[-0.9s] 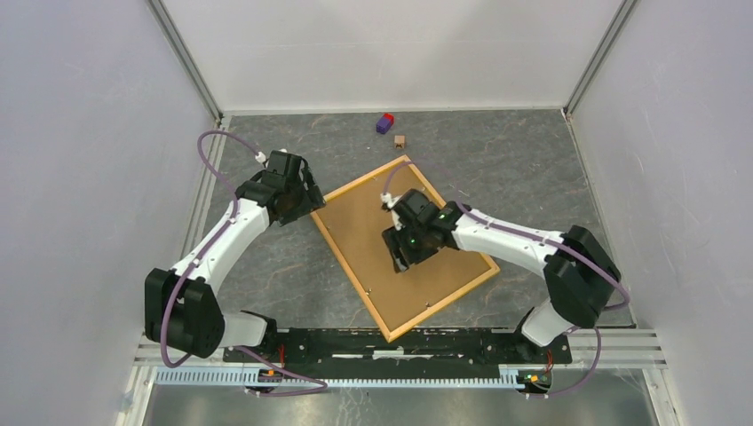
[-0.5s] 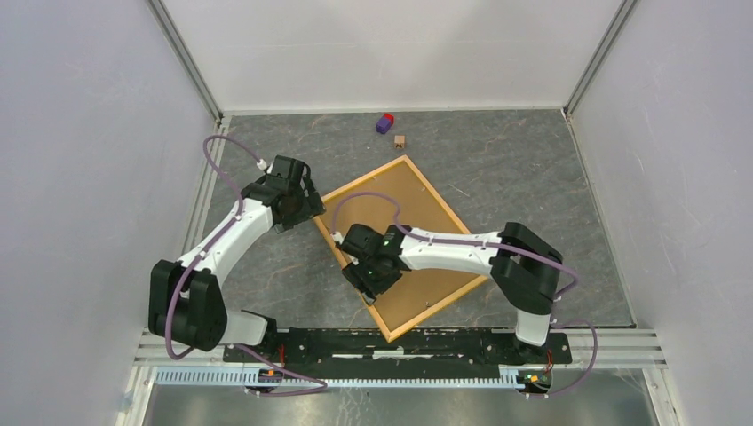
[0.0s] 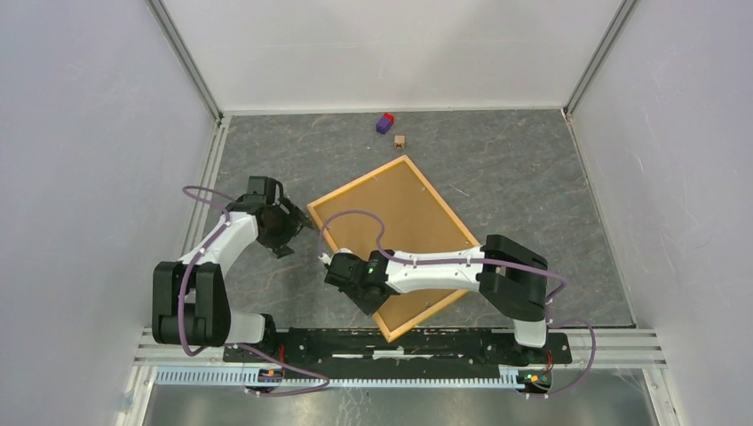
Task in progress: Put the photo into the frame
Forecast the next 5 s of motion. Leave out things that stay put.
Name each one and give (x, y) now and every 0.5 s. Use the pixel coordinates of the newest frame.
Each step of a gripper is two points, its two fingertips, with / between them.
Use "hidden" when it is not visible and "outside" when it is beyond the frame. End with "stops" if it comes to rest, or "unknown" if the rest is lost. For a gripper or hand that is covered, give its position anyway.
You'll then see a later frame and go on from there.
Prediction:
yellow wooden picture frame with photo: (400, 242) (395, 227) (394, 217) (383, 210) (366, 204) (363, 201) (360, 198) (359, 195) (346, 203) (332, 211) (333, 200)
robot's left gripper: (294, 250)/(312, 228) (330, 266)/(345, 244) (360, 256)/(366, 241) (358, 249)/(361, 243) (349, 239)/(351, 232) (346, 230)/(349, 222) (346, 223)/(349, 215) (346, 215)/(353, 194) (283, 163)/(298, 148) (262, 164)/(280, 150) (267, 165)/(285, 152)
robot's right gripper: (370, 308)/(375, 303) (380, 290)/(380, 290) (377, 272)/(377, 272) (377, 265)/(398, 237) (415, 280)/(418, 243) (412, 272)/(415, 238) (399, 263)/(406, 237) (402, 235)/(406, 227) (407, 208)/(413, 200) (389, 218)/(392, 208) (403, 192)/(405, 187)

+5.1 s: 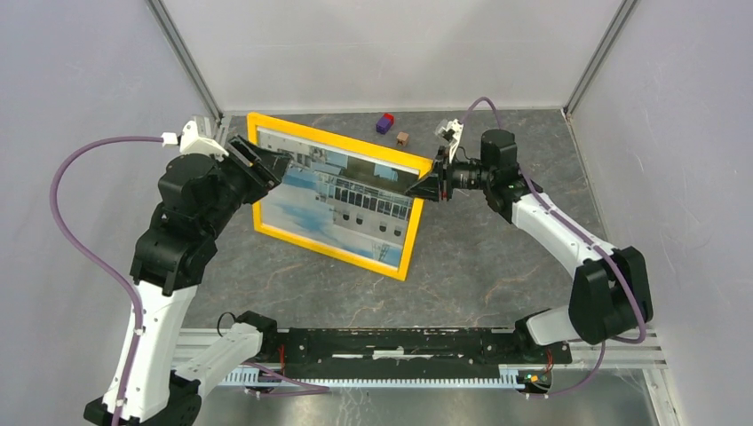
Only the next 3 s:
yellow wooden picture frame with photo: (335, 195) (333, 259) (359, 251) (401, 259) (425, 253) stops
robot's left gripper: (271, 167)/(289, 154) (278, 172)/(298, 162) (286, 174)/(306, 164) (295, 178)/(315, 169) (300, 178)/(319, 169) (305, 177)/(333, 166) (293, 172)/(320, 165)
robot's right gripper: (406, 194)/(408, 190) (412, 236)/(414, 236) (435, 232)/(440, 233) (474, 215)/(482, 212) (485, 203)/(504, 197) (467, 173)/(502, 160) (510, 194)/(553, 176)

